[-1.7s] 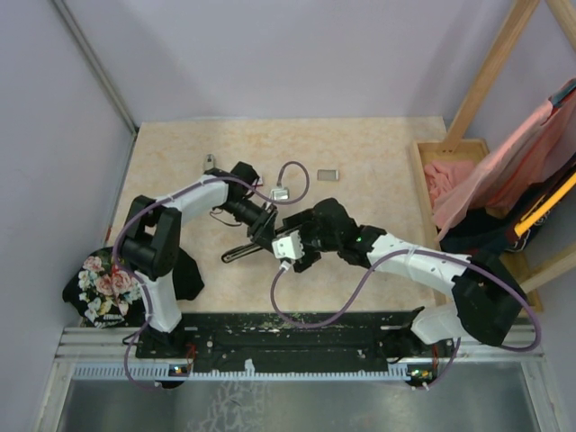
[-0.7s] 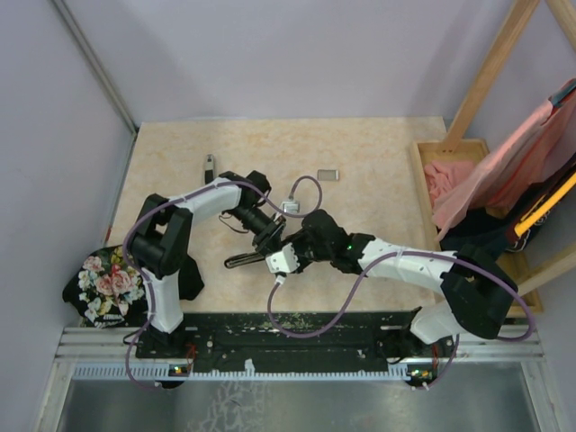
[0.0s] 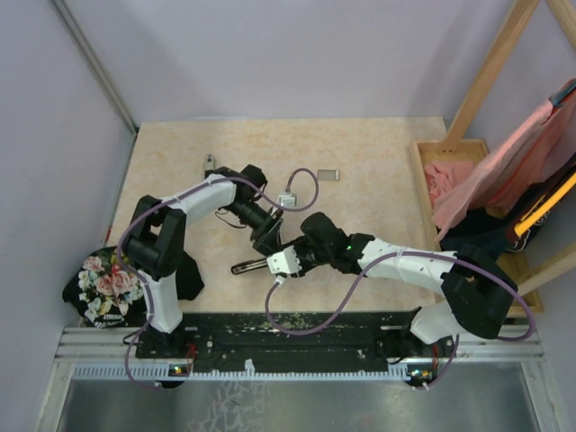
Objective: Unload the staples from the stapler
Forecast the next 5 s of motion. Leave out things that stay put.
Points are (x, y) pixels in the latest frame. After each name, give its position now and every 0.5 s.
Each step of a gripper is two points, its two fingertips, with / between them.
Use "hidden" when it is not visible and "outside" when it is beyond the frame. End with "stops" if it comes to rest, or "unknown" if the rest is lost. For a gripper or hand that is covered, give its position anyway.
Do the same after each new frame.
black stapler: (269, 261) (281, 227) (294, 194) (318, 170) (349, 166) (367, 169) (369, 170) (368, 172) (367, 170) (365, 164) (365, 160)
robot's left gripper: (282, 253)/(282, 262) (268, 220)/(271, 235) (216, 176)/(234, 194) (196, 190)/(215, 204) (190, 201)/(211, 216) (188, 203)/(209, 218) (187, 205)/(208, 219) stops
robot's right gripper: (295, 256)/(292, 245) (296, 251)/(295, 240) (307, 213)/(313, 204) (328, 188)/(338, 182) (351, 177)/(361, 175) (367, 182)/(377, 181) (367, 182)/(376, 181) (365, 186)/(374, 185) (364, 186)/(374, 185) (362, 178)/(372, 177) (363, 173)/(372, 172)

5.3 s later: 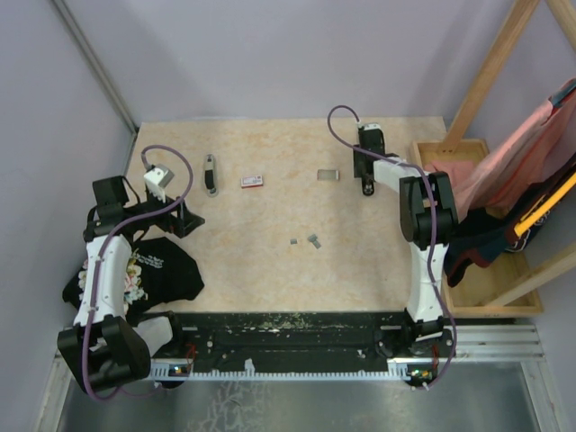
grey and black stapler: (211, 175) (211, 175) (211, 175) (211, 175) (211, 175) (211, 175) (210, 175) (208, 176) (203, 178) (194, 182) (189, 185)
robot's left gripper: (183, 206)/(203, 219) (183, 206)/(203, 219) (181, 200)/(202, 212) (173, 183)/(197, 188) (189, 177)/(213, 183) (181, 151)/(207, 158) (192, 139)/(217, 148) (187, 152)/(211, 161) (178, 158)/(203, 167) (164, 161)/(189, 169) (155, 160)/(181, 168)
robot's right gripper: (362, 172)/(373, 172) (359, 172)/(377, 171) (350, 126)/(377, 122) (324, 179)/(347, 165) (324, 200)/(344, 183) (323, 203)/(342, 185) stops

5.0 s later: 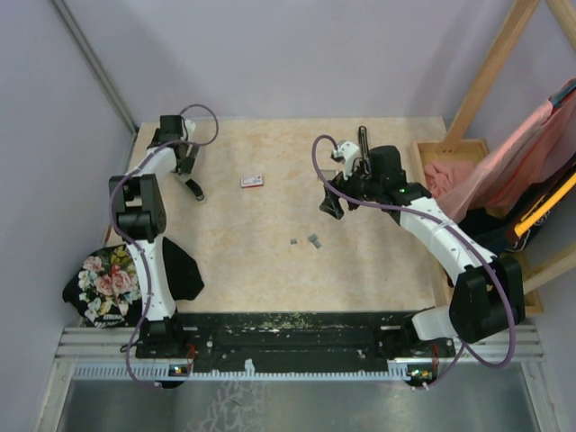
grey and black stapler: (189, 185) (188, 189) (186, 192) (185, 193) (185, 193) (190, 193) (198, 192) (211, 195) (231, 208) (254, 205) (267, 208)
robot's left gripper: (155, 160)/(181, 169) (150, 172)/(175, 180) (143, 143)/(168, 159) (168, 167)/(179, 191) (183, 178)/(187, 203) (197, 181)/(198, 201) (203, 185)/(204, 195) (227, 186)/(230, 195) (246, 195)/(249, 203) (261, 190)/(265, 198) (271, 198)/(275, 206)
robot's right gripper: (321, 206)/(339, 188) (321, 207)/(339, 189) (321, 207)/(339, 189) (321, 207)/(338, 189) (320, 208)/(338, 190) (321, 208)/(338, 190) (321, 208)/(338, 190) (320, 208)/(338, 190) (317, 209)/(335, 193) (311, 205)/(329, 195) (303, 197)/(318, 194)

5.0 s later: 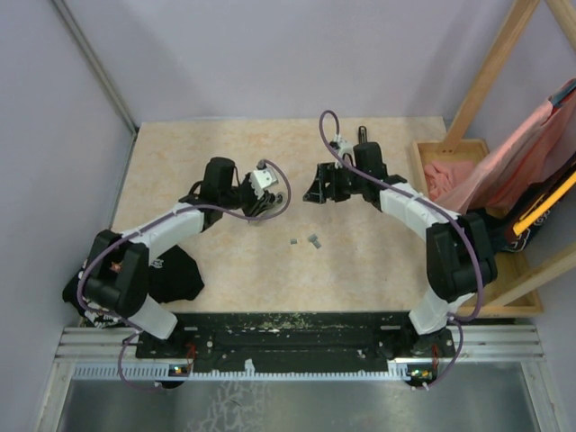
grey and black stapler: (266, 208) (274, 214) (276, 214) (277, 213) (277, 213) (278, 216) (279, 218) (280, 221) stops
robot's left gripper: (270, 198)/(274, 205) (280, 204)/(284, 212) (282, 203)/(286, 211) (283, 204)/(287, 212) (283, 204)/(287, 212) (283, 206)/(287, 214) stops
robot's right gripper: (304, 198)/(320, 195) (296, 203)/(309, 203) (297, 196)/(311, 196) (293, 188)/(308, 187) (293, 201)/(306, 200) (296, 204)/(305, 203) (303, 210)/(308, 211) (305, 210)/(314, 211) (303, 210)/(312, 206) (300, 215)/(308, 215) (298, 216)/(304, 218)

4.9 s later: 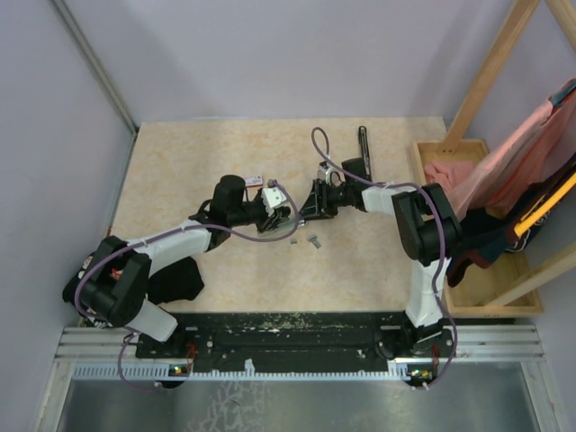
grey and black stapler: (282, 223) (282, 223) (282, 223) (281, 223) (279, 225) (277, 227) (275, 228) (274, 229) stops
robot's right gripper: (298, 216)/(304, 218) (296, 218)/(302, 221) (295, 218)/(301, 222) (293, 218)/(298, 223) (291, 219)/(296, 224) (287, 222)/(291, 227) (285, 220)/(288, 227) (283, 221)/(286, 227) (281, 224)/(284, 229) (281, 229)/(284, 233) (281, 230)/(282, 231)

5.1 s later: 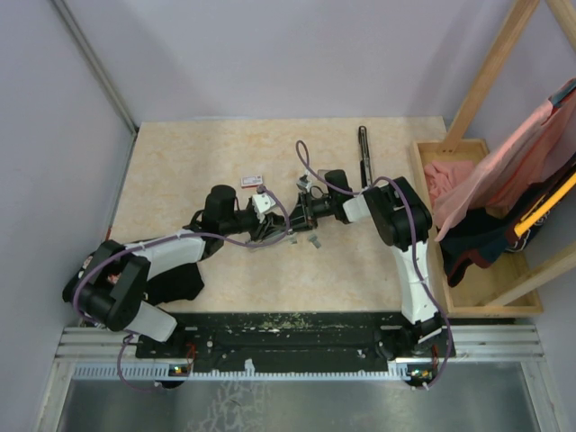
grey and black stapler: (271, 233) (269, 234) (265, 234) (261, 233) (261, 234) (261, 233) (262, 232) (261, 230) stops
robot's left gripper: (278, 217)/(282, 224) (258, 210)/(262, 218) (232, 220)/(236, 228) (220, 234)/(224, 242) (216, 241)/(220, 249) (215, 241)/(219, 254) (214, 240)/(221, 260) (216, 226)/(226, 248) (209, 217)/(222, 235) (207, 221)/(219, 237) (206, 203)/(221, 222)
robot's right gripper: (281, 230)/(282, 232) (287, 223)/(288, 224) (292, 221)/(292, 222) (294, 220)/(295, 221) (295, 220)/(296, 221) (295, 219)/(295, 221) (295, 218)/(296, 219) (295, 217)/(296, 218) (295, 215)/(296, 217) (295, 214)/(295, 215) (294, 210)/(295, 211)

